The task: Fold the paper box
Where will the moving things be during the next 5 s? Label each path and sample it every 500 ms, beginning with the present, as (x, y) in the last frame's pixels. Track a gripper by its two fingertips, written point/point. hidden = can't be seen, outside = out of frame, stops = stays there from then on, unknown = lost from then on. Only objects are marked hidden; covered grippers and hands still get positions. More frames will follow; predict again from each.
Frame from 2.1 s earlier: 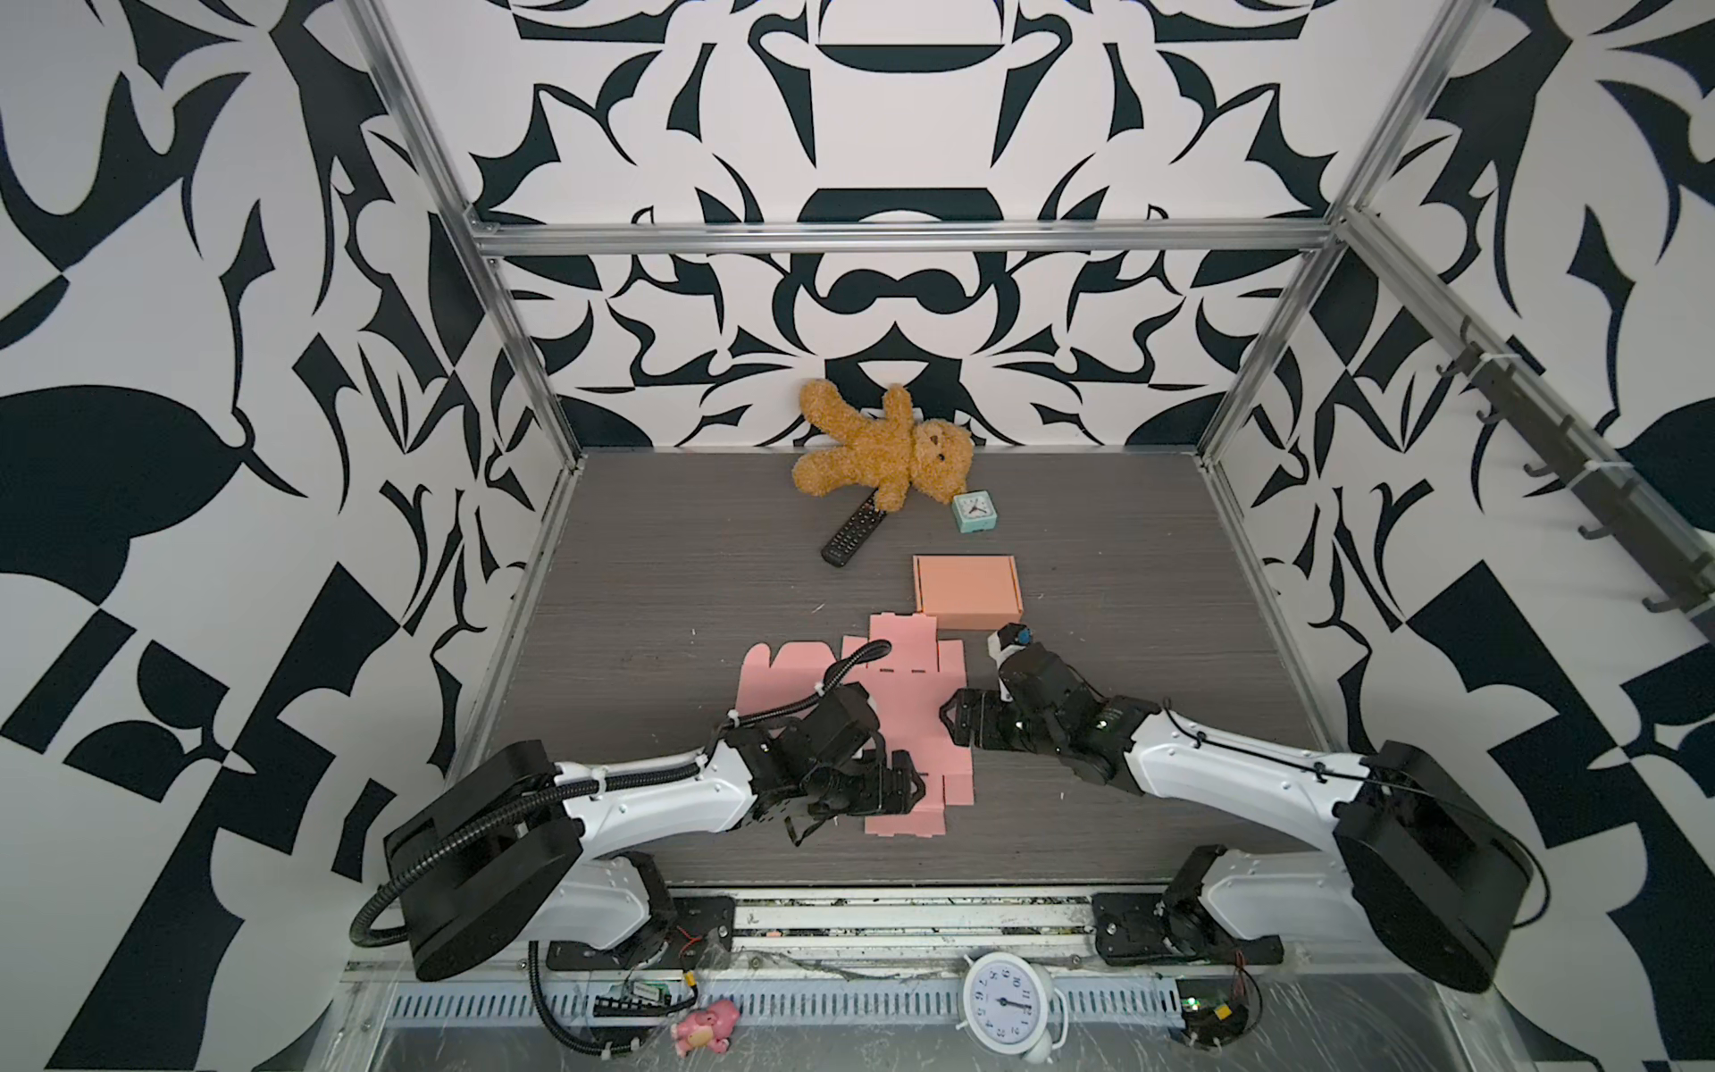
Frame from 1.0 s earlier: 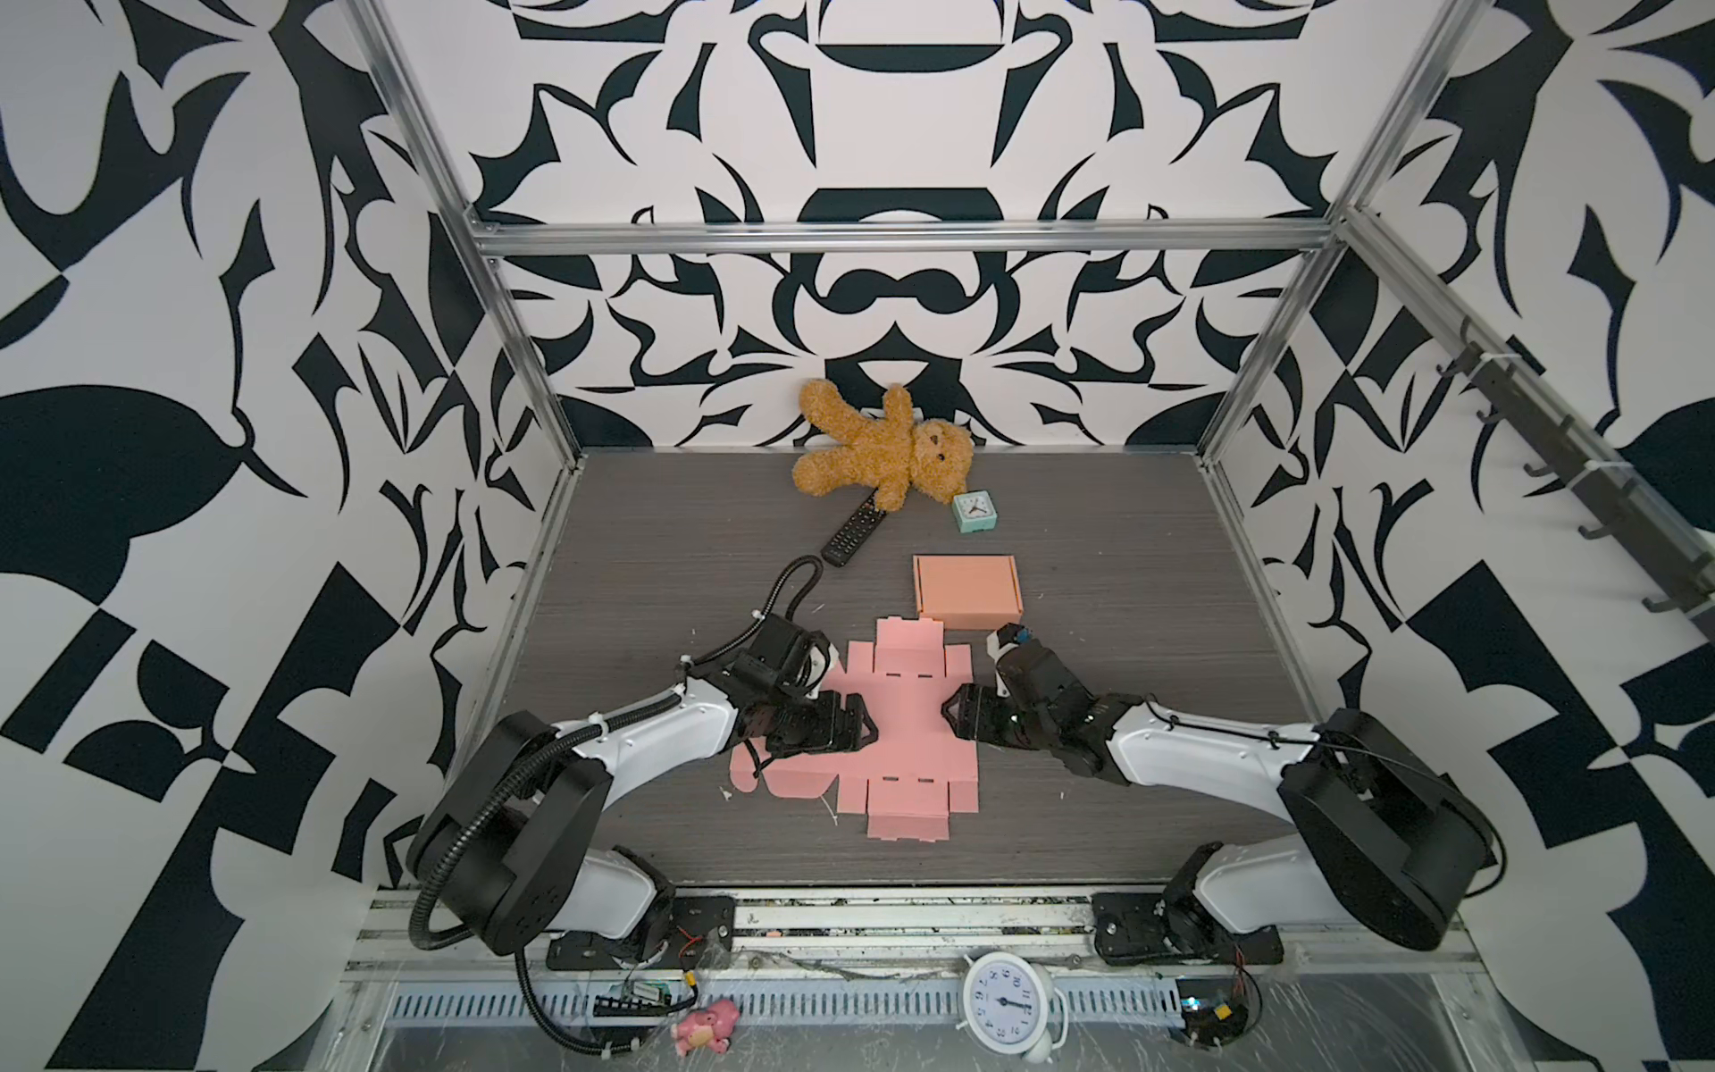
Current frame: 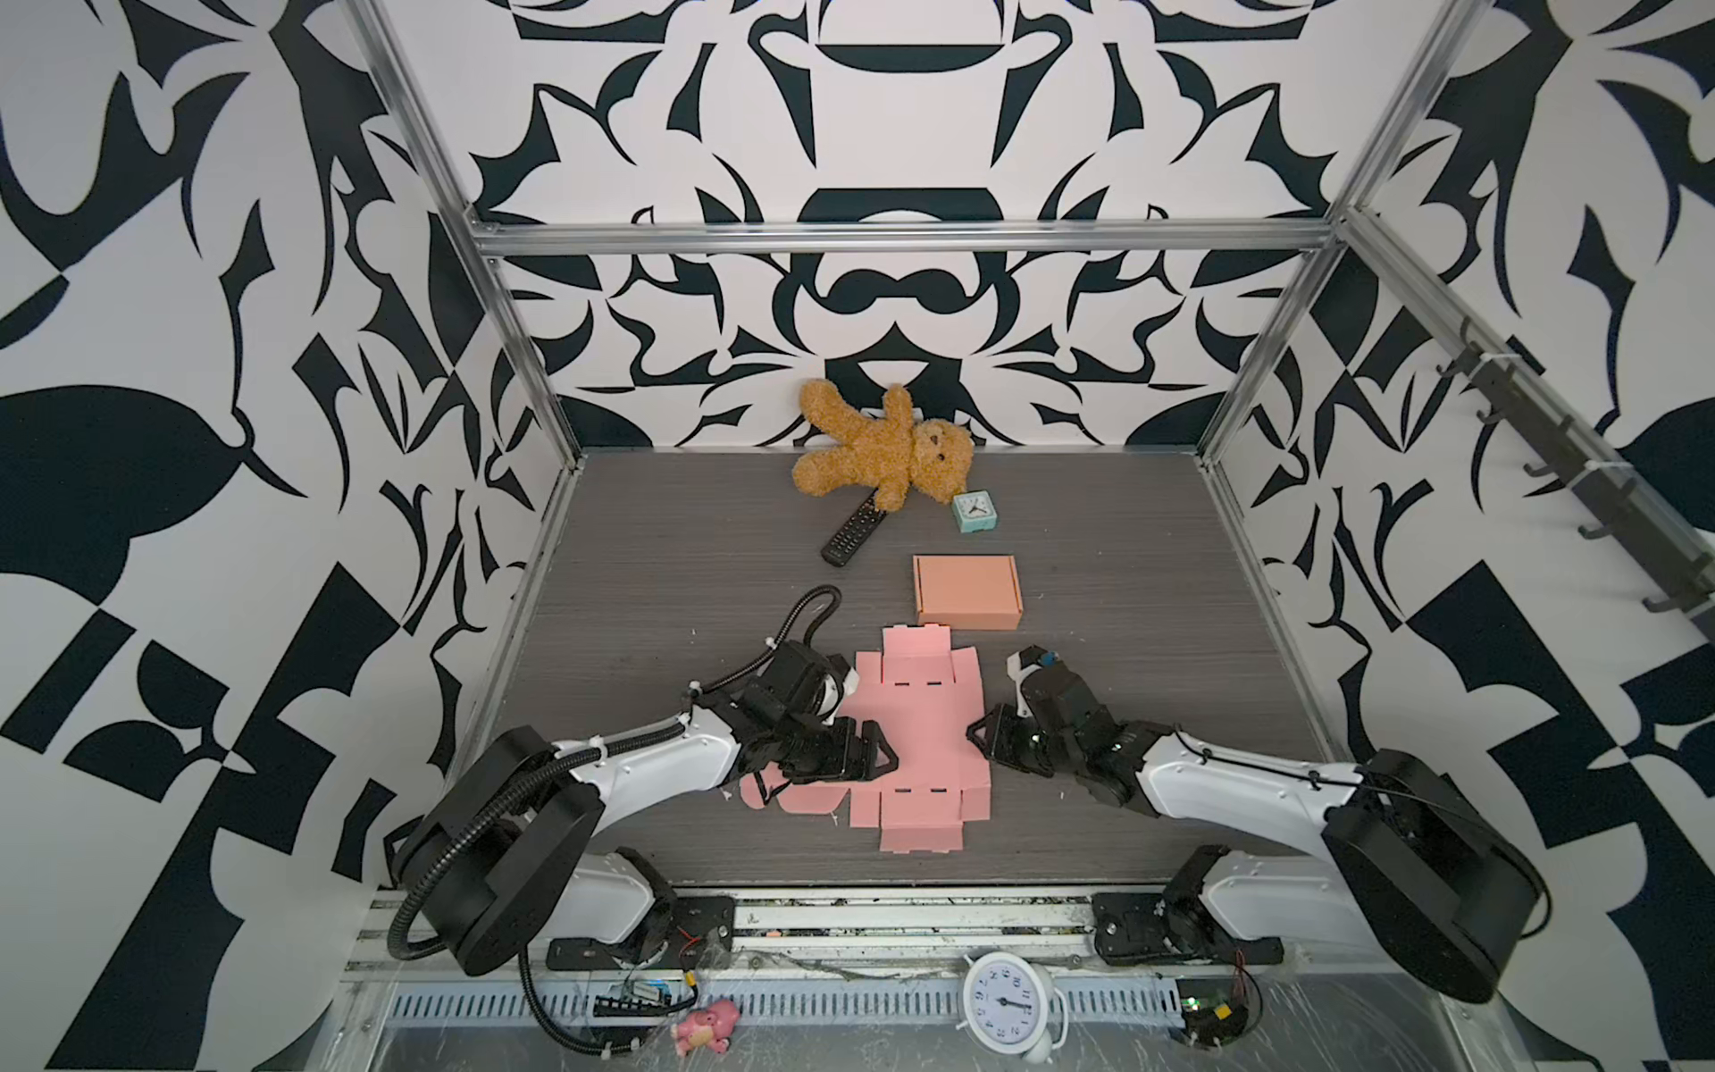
robot's left gripper: (848, 769)/(897, 766) (850, 771)/(898, 769) (873, 725)/(888, 726) (923, 654)/(925, 654) (939, 635)/(941, 635) (943, 640)/(945, 640) (936, 653)/(938, 653) (937, 676)/(938, 676) (865, 655)/(866, 655) (834, 664)/(854, 658) (848, 684)/(862, 680)

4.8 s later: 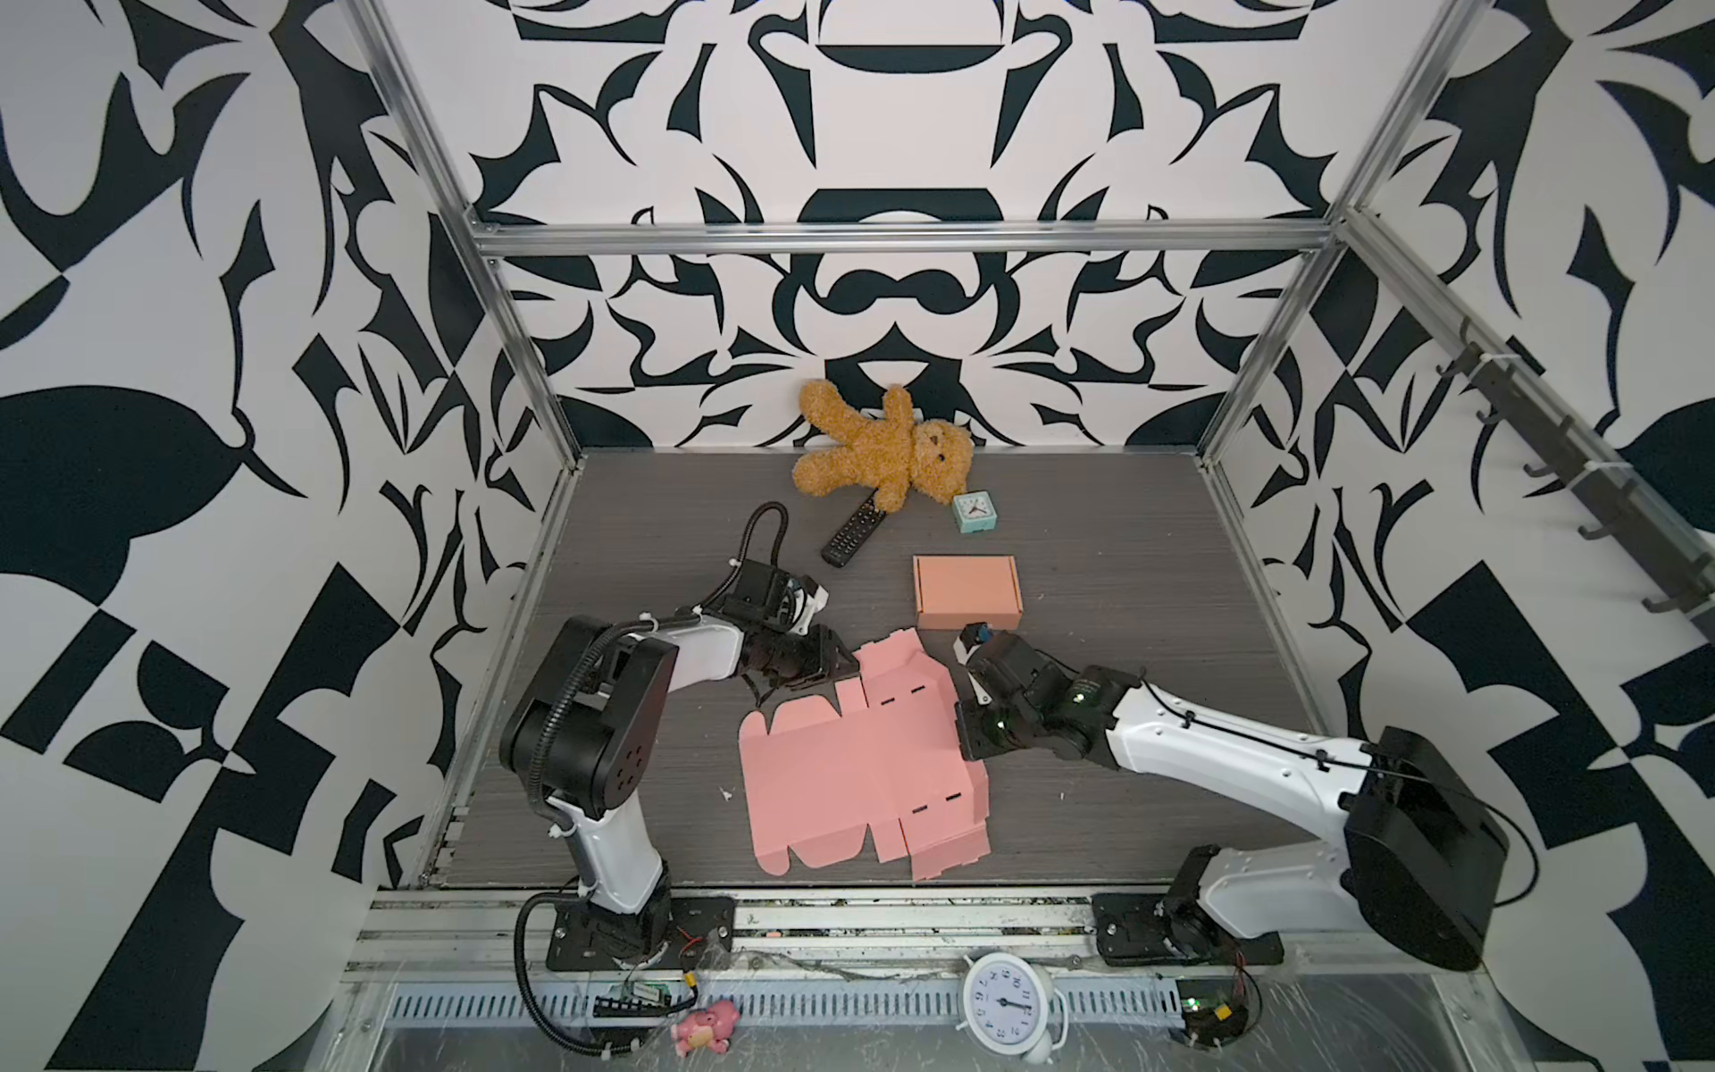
pink paper box blank: (868, 761) (870, 763) (872, 764) (874, 764) (881, 757) (889, 751) (895, 755) (895, 759) stops
robot's left gripper: (841, 672)/(859, 667) (856, 689)/(868, 687) (860, 706)/(877, 703) (854, 712)/(874, 710) (826, 652)/(842, 648) (803, 630)/(817, 622) (815, 633)/(828, 624) (833, 666)/(846, 658) (836, 684)/(850, 678) (821, 714)/(838, 708) (820, 730)/(842, 726)
robot's right gripper: (961, 727)/(962, 727) (962, 729)/(963, 729) (961, 725)/(962, 725) (958, 715)/(960, 714) (953, 698)/(954, 697) (943, 682)/(943, 680) (938, 673)/(939, 672) (934, 672)/(934, 671) (914, 674)/(914, 672) (910, 683)/(910, 682) (905, 690)/(905, 689)

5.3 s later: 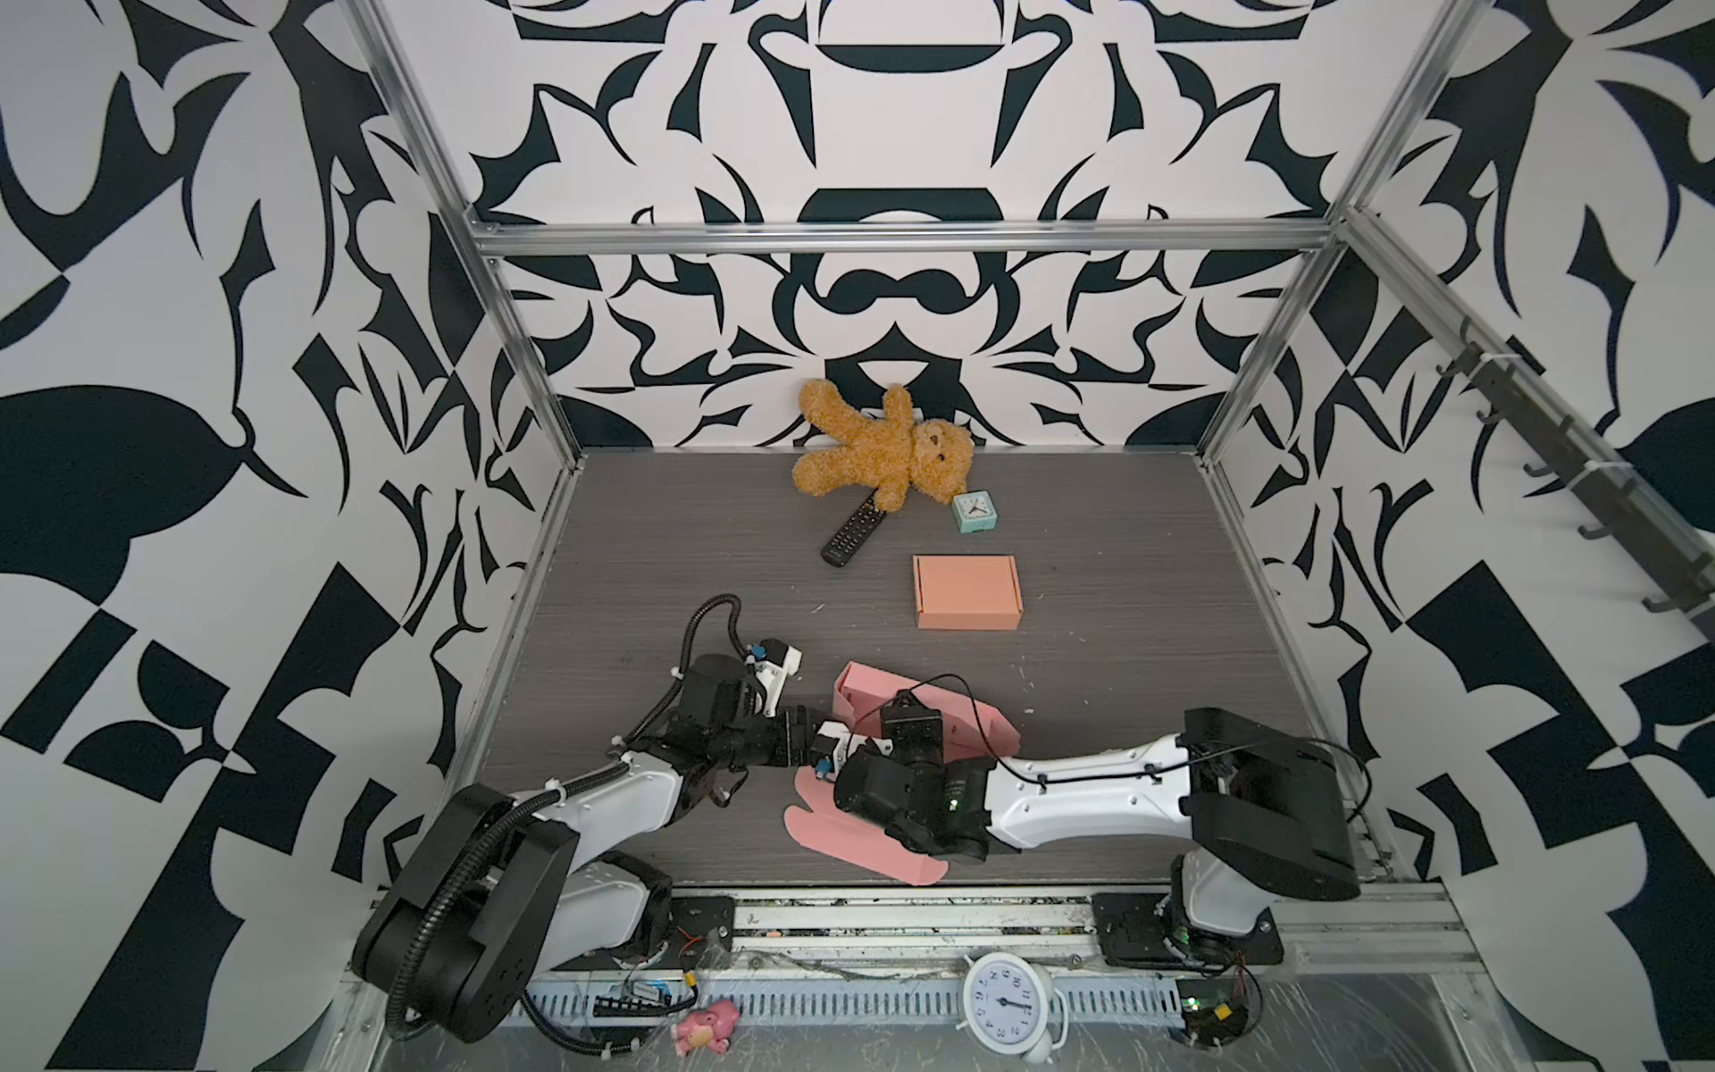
pink paper box blank: (900, 769) (898, 772) (896, 774) (893, 777) (877, 781) (878, 783) (880, 784) (877, 787) (867, 793) stops
robot's left gripper: (821, 729)/(845, 729) (825, 711)/(852, 717) (832, 694)/(857, 703) stops
robot's right gripper: (903, 695)/(903, 694) (900, 700)/(900, 699) (898, 705)/(898, 703) (897, 707)/(897, 705) (892, 718)/(892, 707) (881, 740)/(903, 698) (892, 667)/(919, 654) (869, 690)/(895, 683) (858, 697)/(877, 694) stops

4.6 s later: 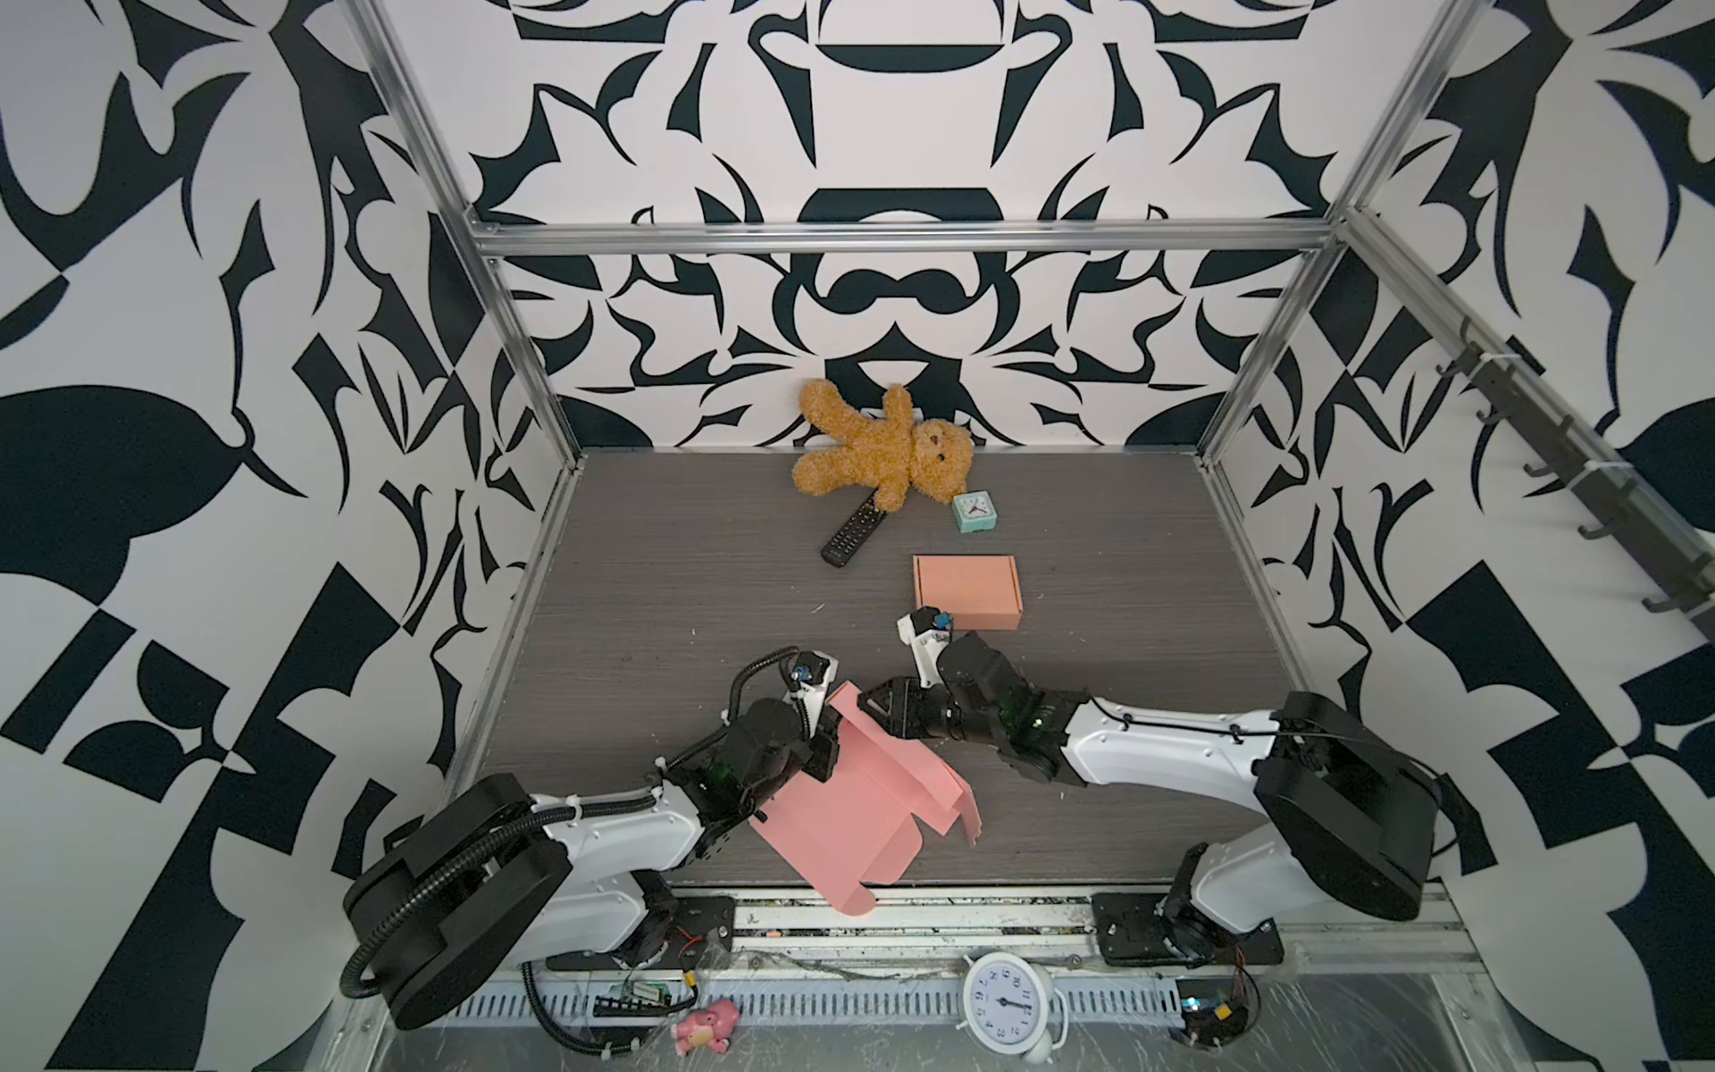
robot's right gripper: (859, 703)/(873, 703) (859, 707)/(872, 707) (864, 717)/(877, 717) (865, 717)/(876, 717) (866, 718)/(878, 718) (867, 715)/(877, 715) (884, 712)/(908, 708) (927, 710)/(936, 706) (940, 714)/(943, 713) (929, 712)/(932, 710) (917, 702)/(921, 700)

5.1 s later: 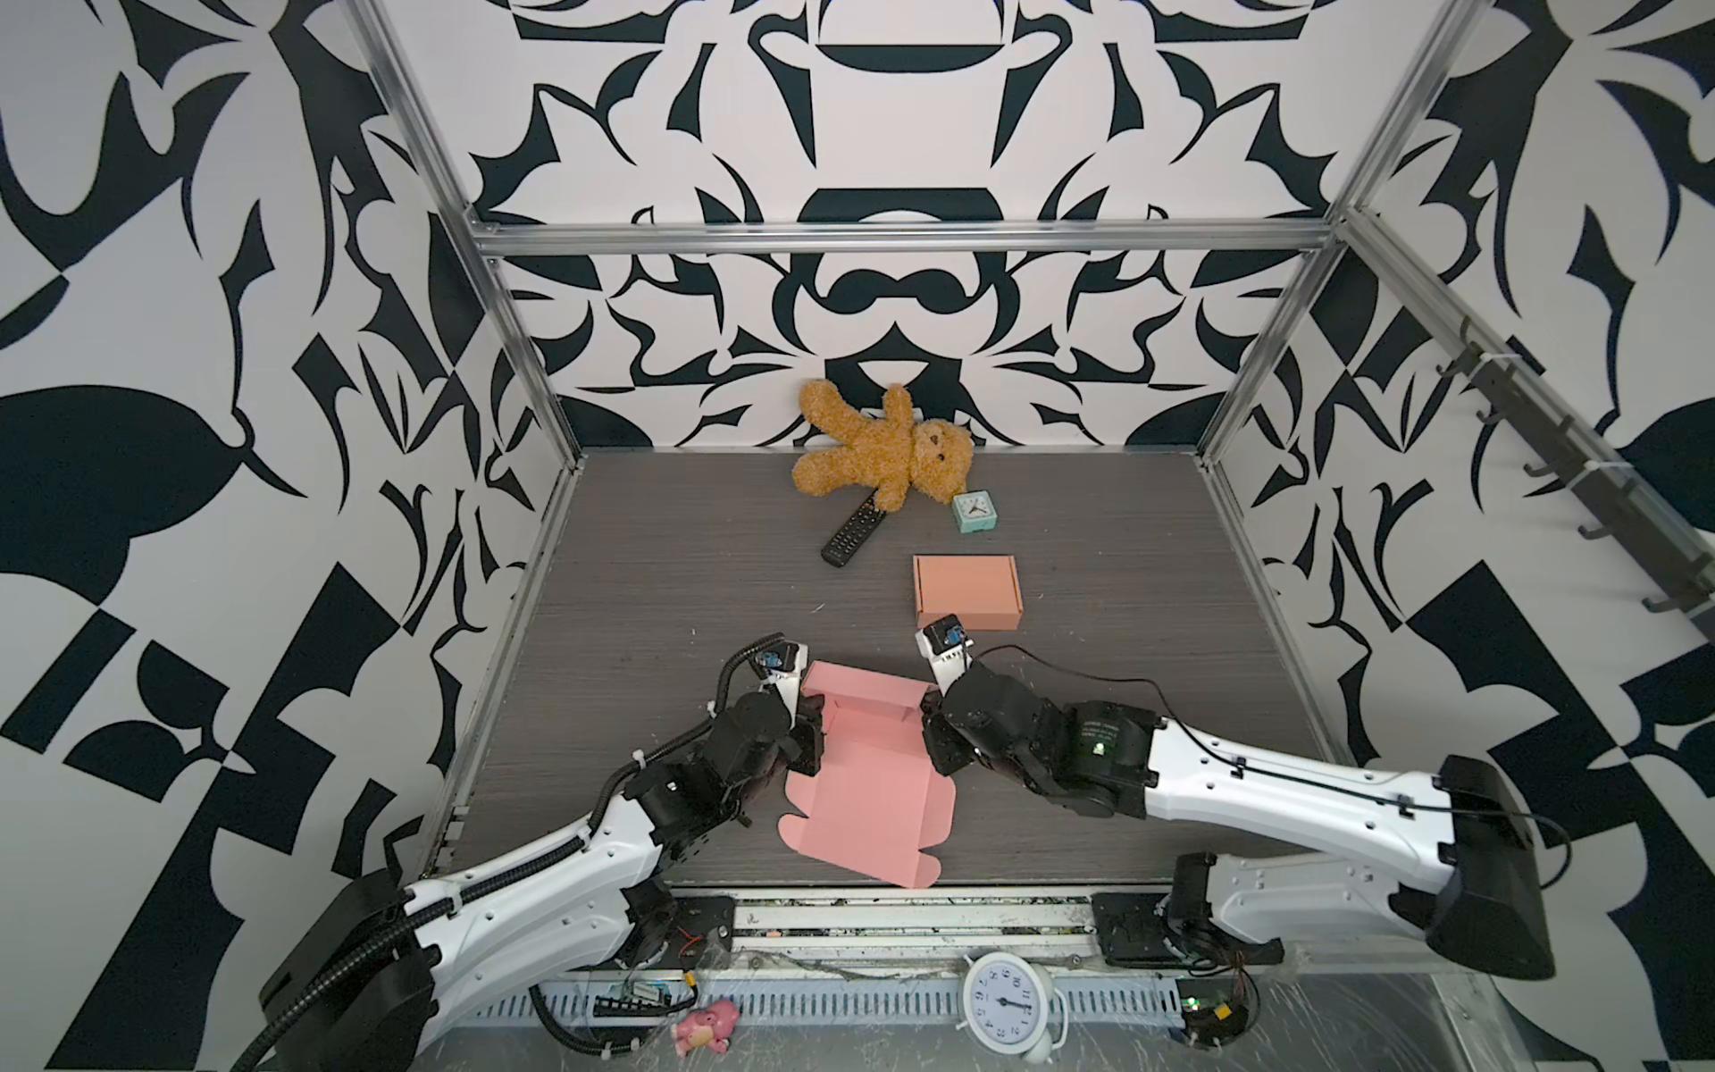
pink paper box blank: (871, 769) (871, 733) (869, 710) (872, 708) (879, 716) (882, 723) (880, 721) (876, 716) (857, 722) (852, 729) (847, 734)
robot's left gripper: (817, 698)/(823, 700) (804, 670)/(809, 671) (785, 656)/(789, 656) (797, 657)/(801, 657) (804, 661)/(808, 661) (813, 667)/(817, 667) (814, 669)/(817, 669) (800, 664)/(804, 664) (782, 671)/(786, 671) stops
robot's right gripper: (920, 703)/(925, 700) (922, 704)/(927, 701) (960, 716)/(963, 714) (950, 700)/(952, 699) (938, 684)/(940, 683) (923, 682)/(925, 681) (967, 685)/(975, 679) (969, 696)/(985, 680) (933, 681)/(966, 651) (936, 652)/(965, 633) (926, 671)/(946, 651)

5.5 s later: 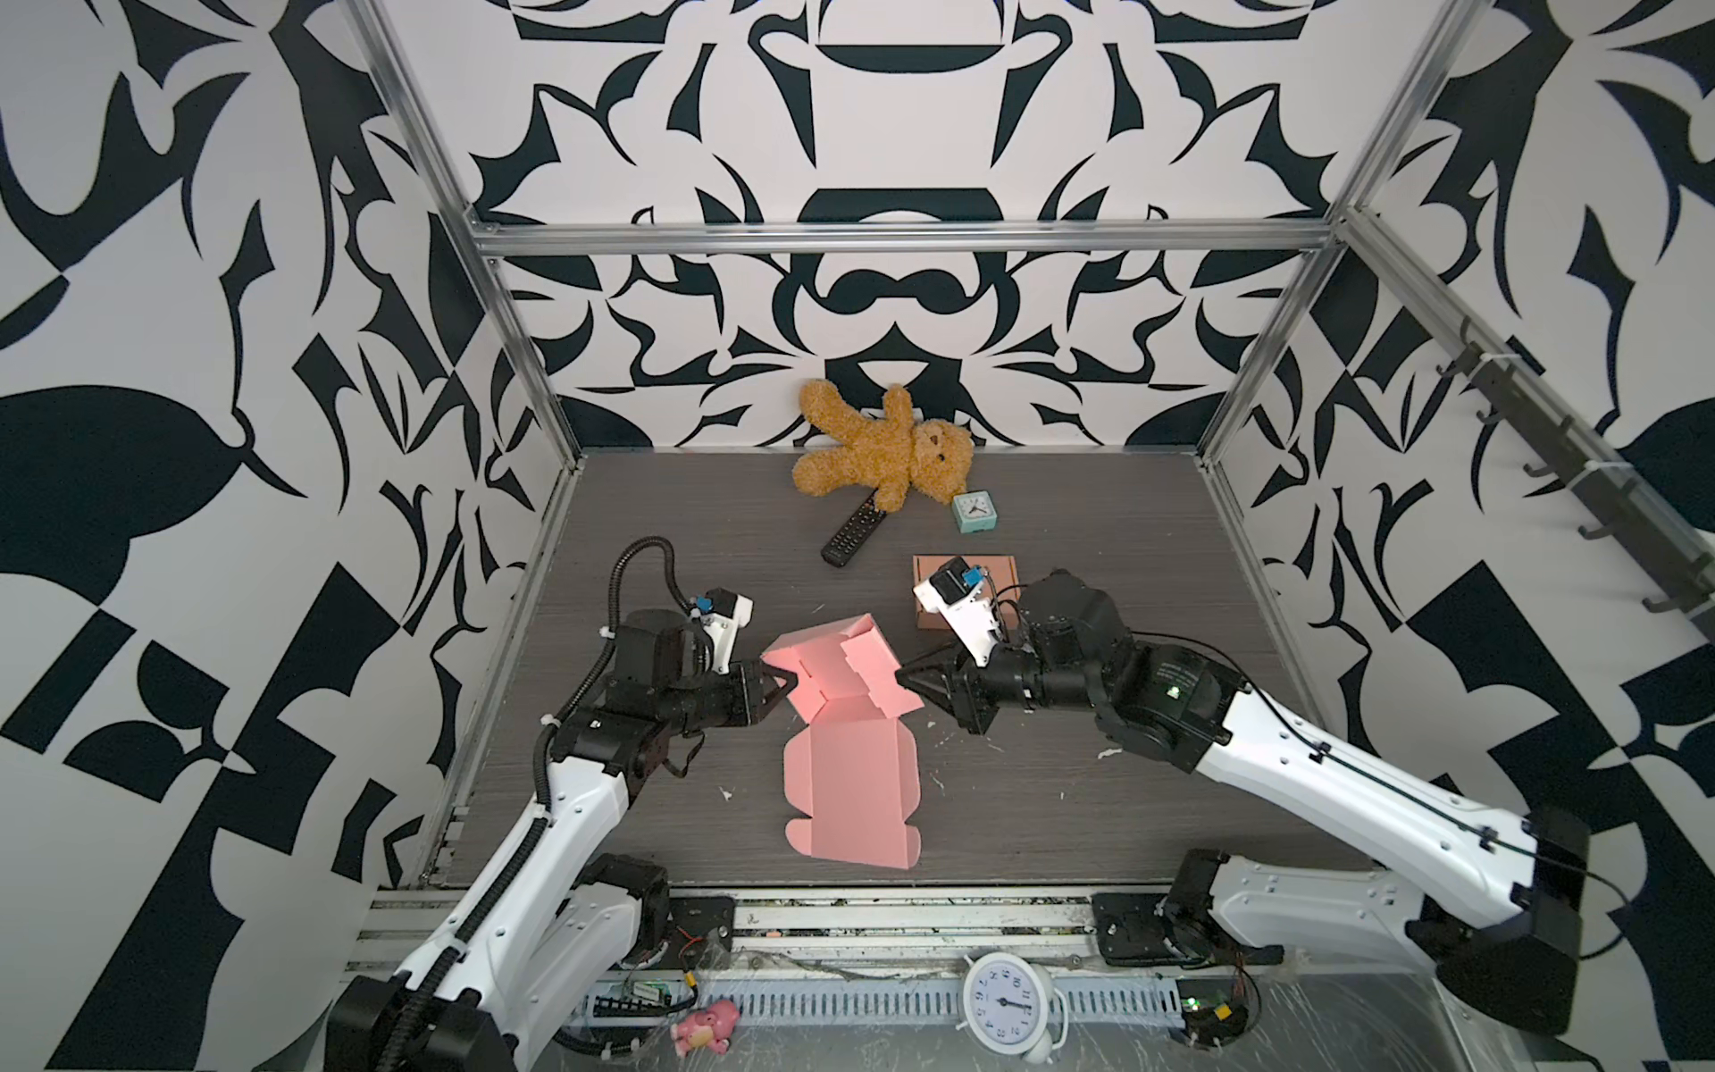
pink paper box blank: (844, 737) (841, 738) (840, 738) (843, 736) (846, 733) (851, 731) (860, 726) (868, 723) stops
robot's right gripper: (896, 677)/(903, 669) (883, 673)/(896, 662) (852, 677)/(869, 663) (844, 675)/(874, 654) (850, 679)/(881, 656) (848, 656)/(874, 639) (856, 646)/(876, 630) (871, 631)/(879, 625) stops

